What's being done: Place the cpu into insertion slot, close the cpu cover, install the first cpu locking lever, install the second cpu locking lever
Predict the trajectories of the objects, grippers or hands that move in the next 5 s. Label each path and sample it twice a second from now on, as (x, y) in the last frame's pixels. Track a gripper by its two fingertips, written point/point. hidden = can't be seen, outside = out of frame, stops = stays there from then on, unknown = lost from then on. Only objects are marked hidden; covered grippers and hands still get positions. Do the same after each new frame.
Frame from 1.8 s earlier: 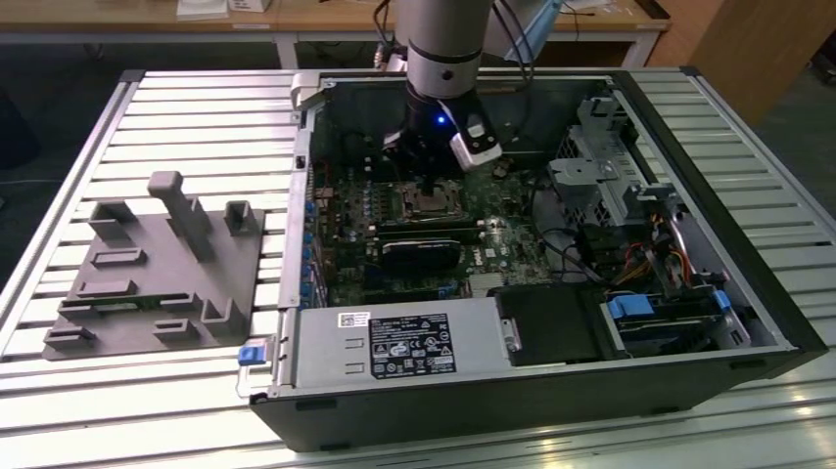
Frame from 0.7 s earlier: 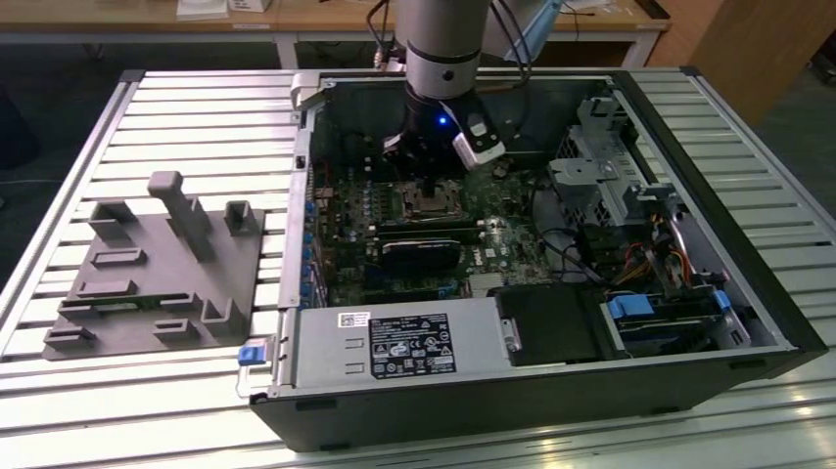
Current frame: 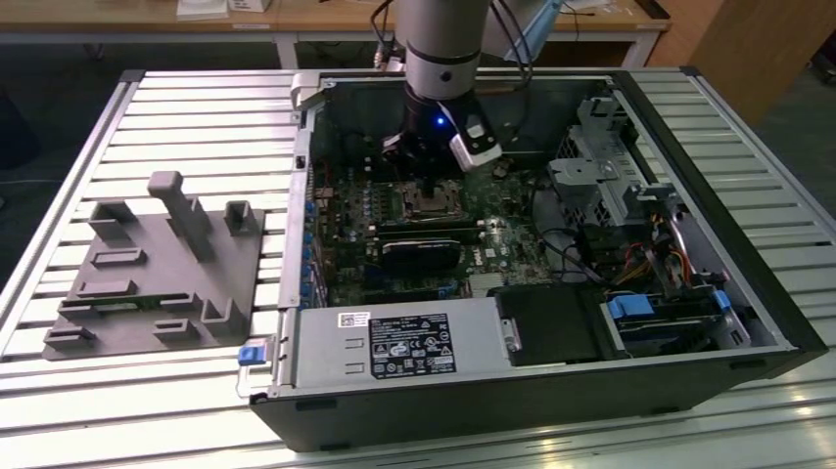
gripper: (429, 202)/(429, 202) (426, 203)/(425, 203) (420, 204)/(420, 204) stops

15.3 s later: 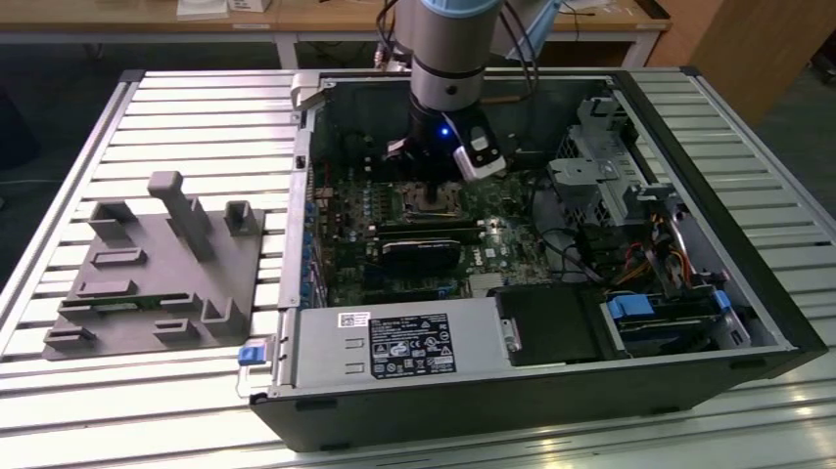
gripper: (432, 204)/(431, 204) (425, 204)/(425, 204) (419, 204)/(419, 204) stops

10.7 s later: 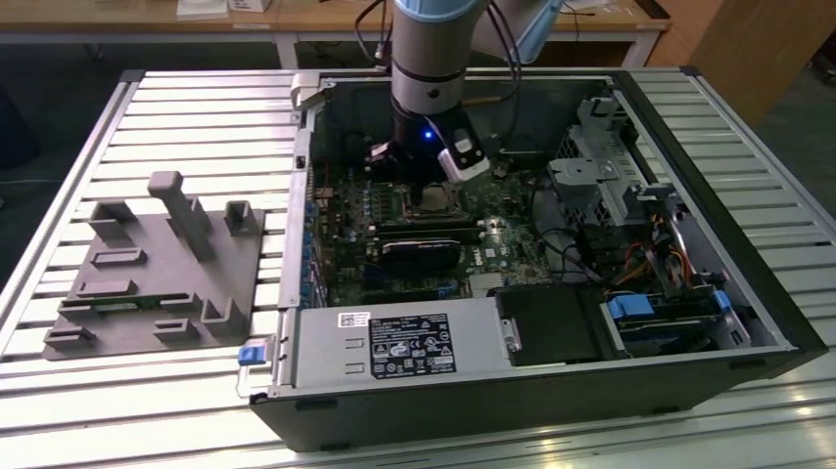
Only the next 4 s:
gripper: (418, 205)/(417, 205) (418, 201)/(417, 201) (418, 200)/(417, 200) (428, 200)/(427, 200) (436, 200)/(436, 200) (437, 200)/(437, 200) (438, 197)/(437, 197) stops

